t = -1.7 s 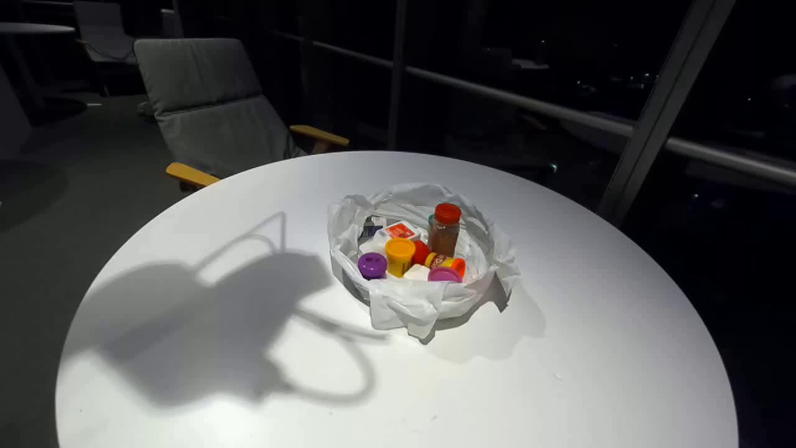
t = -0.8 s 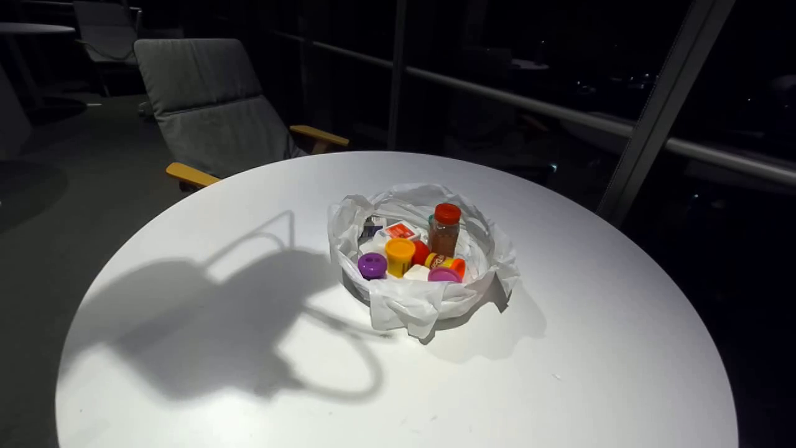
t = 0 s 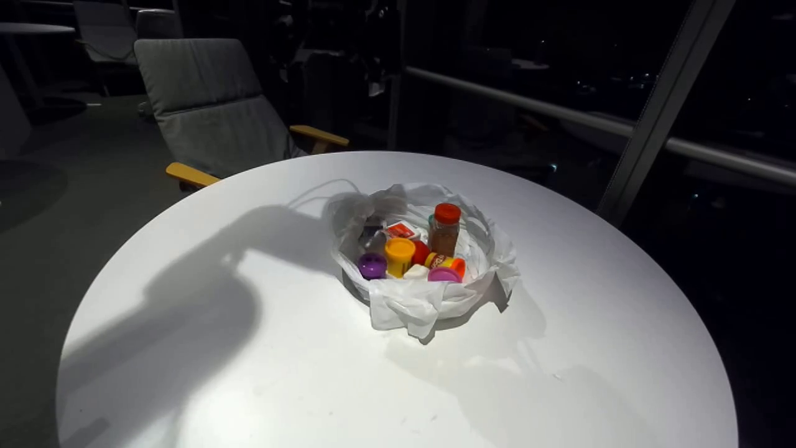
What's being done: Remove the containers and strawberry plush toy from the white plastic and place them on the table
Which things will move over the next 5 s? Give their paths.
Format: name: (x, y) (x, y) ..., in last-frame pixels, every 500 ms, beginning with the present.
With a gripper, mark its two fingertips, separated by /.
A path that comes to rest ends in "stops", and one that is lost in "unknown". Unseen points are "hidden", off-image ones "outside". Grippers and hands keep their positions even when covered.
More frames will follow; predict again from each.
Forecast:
spice jar with red lid: (444, 233) (444, 233) (444, 233) (444, 233) (444, 233) (442, 228) (438, 207) (433, 213) (426, 292) (420, 372) (413, 361)
gripper: (368, 117)/(303, 106) (419, 166)/(366, 156) (456, 191)/(406, 179) (460, 212)/(414, 196) (466, 220)/(425, 206) (457, 224)/(435, 215) (455, 188)/(433, 177) (446, 188)/(421, 177) (400, 318)/(382, 291) (415, 375)/(401, 336) (446, 345)/(436, 304)

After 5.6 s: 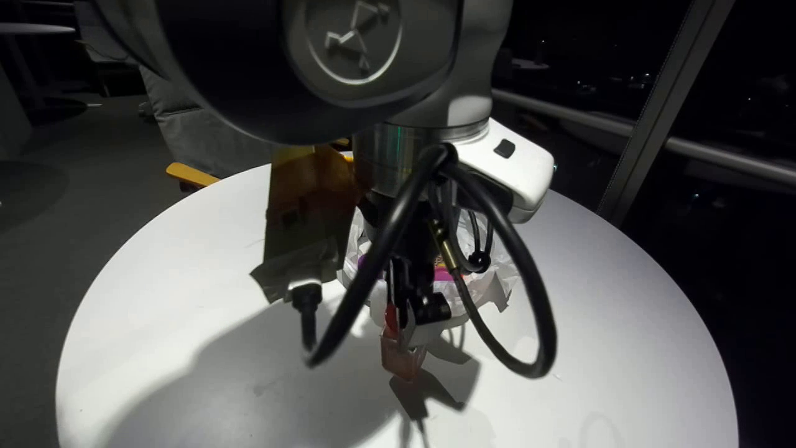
spice jar with red lid: (404, 341) (399, 369) stops
green tub with teal lid: hidden hidden (442, 229) (442, 229) (442, 229) (442, 229) (442, 228) (444, 219) (446, 210) (412, 196) (364, 212)
gripper: (409, 344)/(396, 308) (411, 368)/(393, 326) (482, 307)/(434, 254) (478, 153)/(427, 136) (437, 196)/(398, 179) (441, 220)/(405, 202) (458, 229)/(423, 209) (457, 238)/(431, 222) (459, 218)/(440, 206) (444, 180)/(422, 169) (377, 204)/(351, 199)

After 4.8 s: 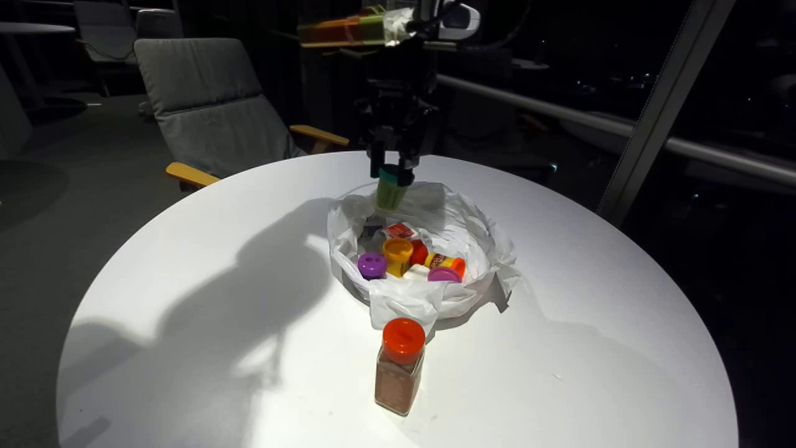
green tub with teal lid: (392, 188) (333, 247) (317, 306) (321, 323) (325, 339) stops
gripper: (406, 186)/(381, 179) (340, 242)/(312, 239) (327, 302)/(299, 297) (334, 333)/(308, 323) (356, 304)/(312, 282) (406, 189)/(363, 167) (405, 194)/(363, 175) (403, 238)/(363, 220) (408, 257)/(371, 237) (404, 270)/(375, 251) (413, 273)/(395, 261)

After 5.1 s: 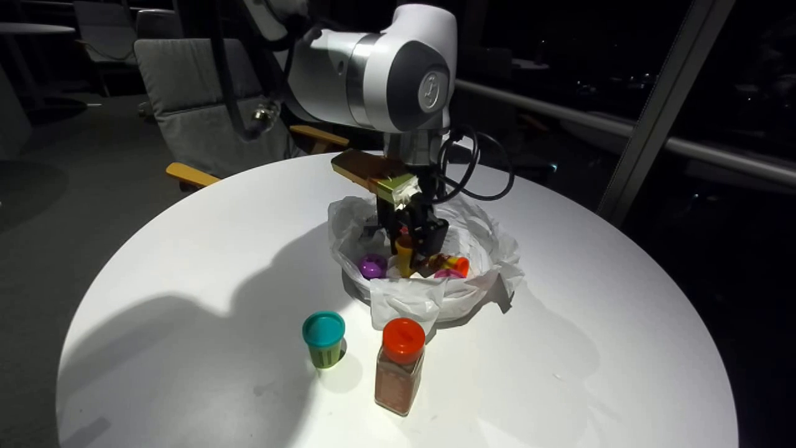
yellow tub with yellow-orange lid: (408, 258) (369, 208) (316, 252) (272, 291) (273, 308) stops
gripper: (416, 269)/(398, 257) (376, 215)/(357, 204) (275, 251)/(252, 242) (287, 306)/(262, 300) (304, 308)/(262, 297) (354, 208)/(305, 196) (391, 199)/(351, 178) (414, 235)/(389, 208) (414, 251)/(400, 220) (415, 256)/(403, 226) (423, 251)/(411, 220)

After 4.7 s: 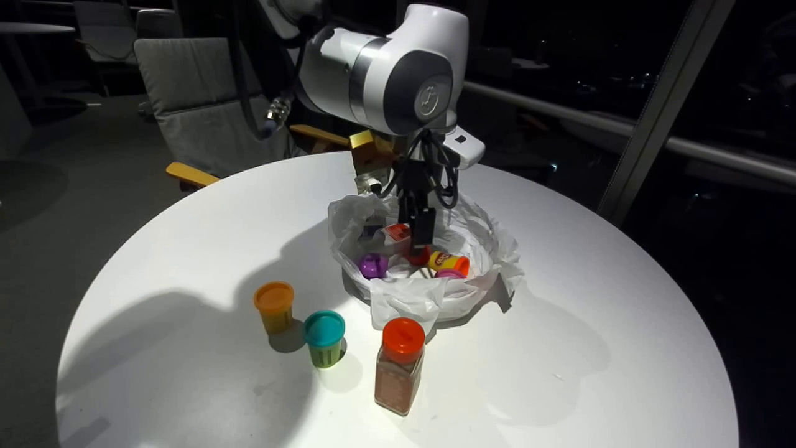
red strawberry plush toy: (418, 253) (418, 253) (418, 253) (417, 253) (417, 253) (417, 252) (396, 209) (285, 213) (280, 233) (283, 254) (280, 272)
gripper: (416, 256)/(404, 226) (427, 252)/(417, 221) (425, 261)/(419, 229) (425, 268)/(422, 236) (422, 264)/(421, 248) (422, 259)/(421, 243) (400, 216)/(398, 198) (291, 215)/(285, 199) (291, 263)/(275, 252) (310, 274)/(291, 265) (299, 268)/(278, 259)

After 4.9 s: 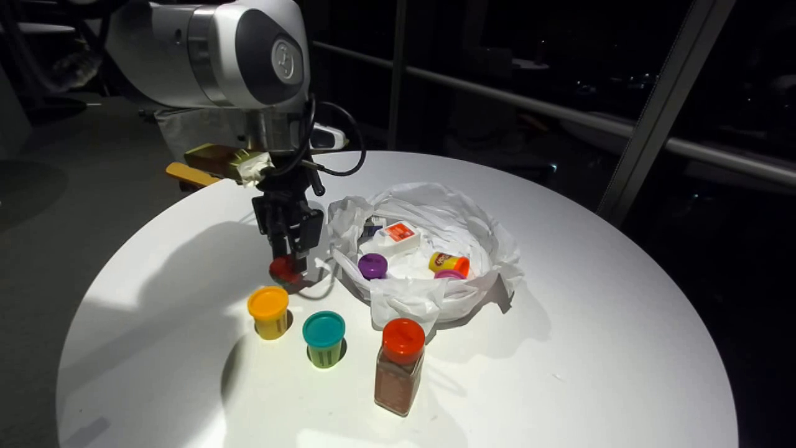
red strawberry plush toy: (285, 270) (265, 278) (269, 277) stops
yellow Play-Doh tub with red-orange lid: (449, 265) (449, 265) (449, 265) (449, 265) (449, 265) (450, 265) (458, 264) (464, 264) stops
gripper: (301, 270)/(283, 262) (326, 233)/(296, 216) (399, 222)/(377, 195) (433, 237)/(423, 205) (445, 254)/(441, 223) (443, 266)/(441, 235) (441, 273)/(440, 254) (452, 260)/(452, 255) (456, 248)/(456, 245) (460, 269)/(453, 250) (476, 260)/(462, 233)

